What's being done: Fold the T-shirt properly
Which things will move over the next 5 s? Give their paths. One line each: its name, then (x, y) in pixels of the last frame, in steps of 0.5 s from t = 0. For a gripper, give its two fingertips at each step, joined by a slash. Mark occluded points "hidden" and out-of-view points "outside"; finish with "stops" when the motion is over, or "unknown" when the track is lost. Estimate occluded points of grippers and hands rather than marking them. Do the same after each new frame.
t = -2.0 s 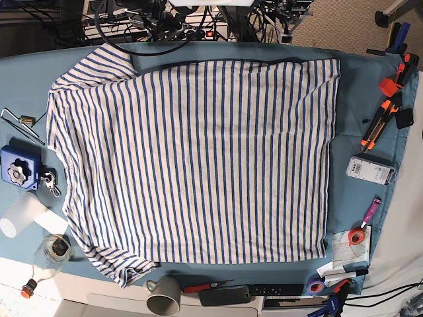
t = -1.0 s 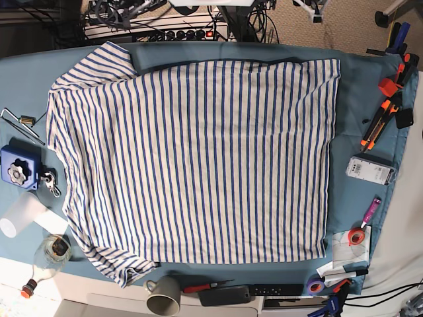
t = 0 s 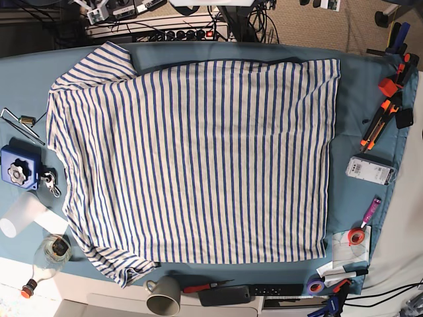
robot's left gripper: (313, 7)/(302, 4) (334, 34)/(321, 30) (338, 68)/(323, 64) (345, 73)/(318, 64) (346, 76)/(319, 66) (346, 79)/(320, 69) (346, 87)/(320, 81) (343, 80)/(320, 78) (335, 77)/(321, 76) (324, 74)/(322, 74) (321, 79)/(320, 79)
robot's right gripper: outside (120, 21)/(112, 24) (119, 42)/(111, 46) (111, 49)/(90, 53) (111, 47)/(93, 46) (115, 58)/(99, 55) (116, 58)/(99, 55) (115, 57)/(99, 55) (115, 58)/(99, 56) (107, 56)/(105, 56) (70, 60)/(68, 60)

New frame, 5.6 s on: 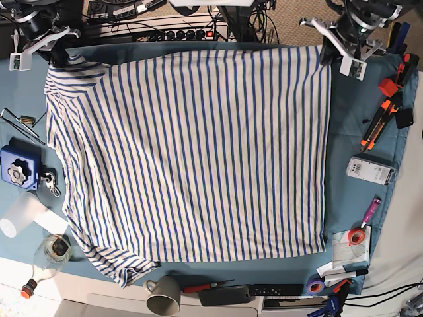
blue and white striped T-shirt: (192, 156) (195, 152) (194, 162) (196, 168) (194, 173) (192, 178) (190, 184) (190, 188) (192, 191) stops
robot's left gripper: (325, 65)/(323, 64) (351, 69)/(350, 69) (354, 92)/(352, 92) (364, 105)/(362, 104) (358, 106)/(356, 106) (357, 117)/(355, 116) (347, 129)/(345, 129) (355, 146)/(353, 146) (359, 168)/(357, 168) (338, 188)/(336, 188) (333, 187)/(331, 187)
robot's right gripper: (66, 58)/(64, 58) (57, 59)/(55, 59) (44, 81)/(42, 81) (63, 92)/(61, 92) (32, 99)/(30, 98) (29, 100)/(27, 99) (22, 118)/(20, 118) (47, 139)/(46, 138) (60, 163)/(58, 163) (61, 167)/(60, 167) (63, 172)/(61, 171)

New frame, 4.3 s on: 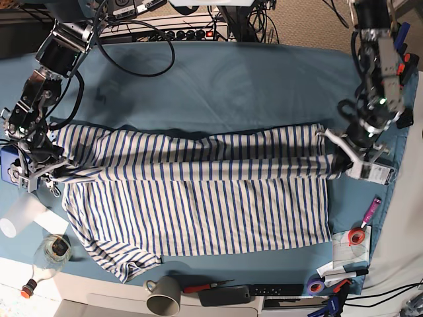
robot's left gripper: (339, 174)/(337, 174) (336, 188)/(335, 188) (331, 180)/(329, 180) (331, 183)/(329, 183) (323, 182)/(312, 179) (329, 169)/(317, 167) (327, 147)/(315, 145) (317, 145)/(306, 144) stops
robot's right gripper: (61, 166)/(59, 166) (60, 170)/(59, 169) (60, 183)/(59, 182) (67, 184)/(65, 183) (75, 183)/(64, 181) (53, 184)/(43, 180) (39, 147)/(30, 143) (34, 146)/(26, 141) (57, 130)/(49, 125) (60, 125)/(52, 120) (42, 126)/(34, 121)

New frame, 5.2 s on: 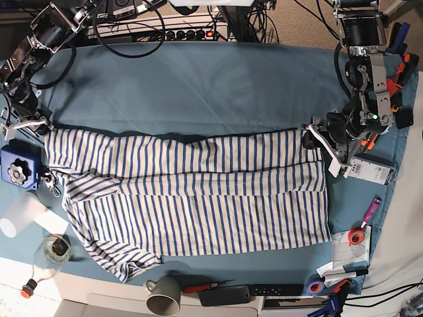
blue and white striped T-shirt: (190, 194) (191, 194) (191, 194) (191, 194) (191, 192) (190, 191) (196, 169) (200, 147) (202, 136) (208, 131) (208, 131)
thin black cable tie: (48, 104) (46, 99) (47, 100) (47, 100) (46, 100) (45, 100) (42, 96) (39, 92) (38, 89) stops
robot's left gripper: (314, 146)/(303, 145) (314, 146)/(303, 145) (314, 146)/(303, 145) (309, 145)/(307, 145) (308, 145)/(306, 145) (320, 143)/(319, 142) (342, 126)/(340, 125) (353, 105)/(351, 105) (361, 91)/(359, 91) (365, 93)/(364, 93) (369, 90)/(359, 88)
robot's right gripper: (53, 127)/(46, 121) (61, 126)/(54, 121) (70, 131)/(62, 125) (71, 131)/(70, 131) (54, 125)/(52, 124) (48, 127)/(47, 127) (51, 104)/(50, 103) (46, 87)/(45, 87) (53, 70)/(52, 70) (56, 71)/(54, 71) (59, 69)/(53, 67)

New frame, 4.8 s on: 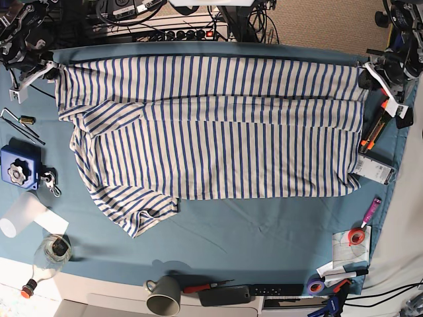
robot's left gripper: (366, 89)/(360, 88) (370, 89)/(360, 87) (375, 122)/(364, 120) (377, 154)/(366, 151) (373, 152)/(362, 148) (373, 147)/(362, 144) (372, 144)/(361, 141) (372, 144)/(361, 141) (372, 145)/(361, 141) (369, 144)/(358, 141) (363, 142)/(352, 139)
robot's right gripper: (57, 68)/(55, 68) (60, 76)/(54, 75) (31, 95)/(25, 94) (43, 137)/(35, 136) (76, 191)/(68, 190) (92, 202)/(77, 203) (95, 184)/(81, 184) (95, 181)/(94, 181) (95, 189)/(94, 189) (102, 165)/(101, 165) (124, 127)/(123, 127)

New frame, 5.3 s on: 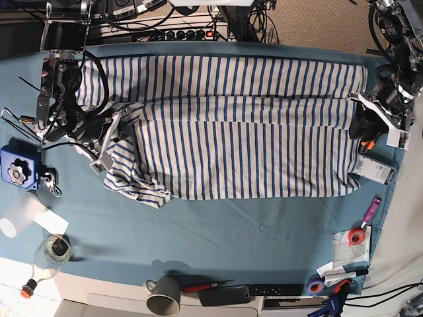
robot's left gripper: (363, 142)/(352, 139) (365, 139)/(354, 136) (365, 140)/(354, 138) (369, 149)/(358, 147) (354, 185)/(342, 183) (354, 195)/(342, 194) (351, 188)/(345, 188) (347, 188)/(345, 188) (340, 194)/(338, 194) (350, 189)/(348, 189) (367, 178)/(365, 178)
robot's right gripper: (126, 127)/(122, 129) (116, 162)/(102, 169) (91, 197)/(81, 193) (121, 180)/(112, 175) (125, 180)/(116, 175) (124, 179)/(115, 175) (123, 179)/(116, 175) (117, 185)/(116, 184) (109, 206)/(108, 206) (109, 198)/(109, 198) (108, 170)/(107, 170)

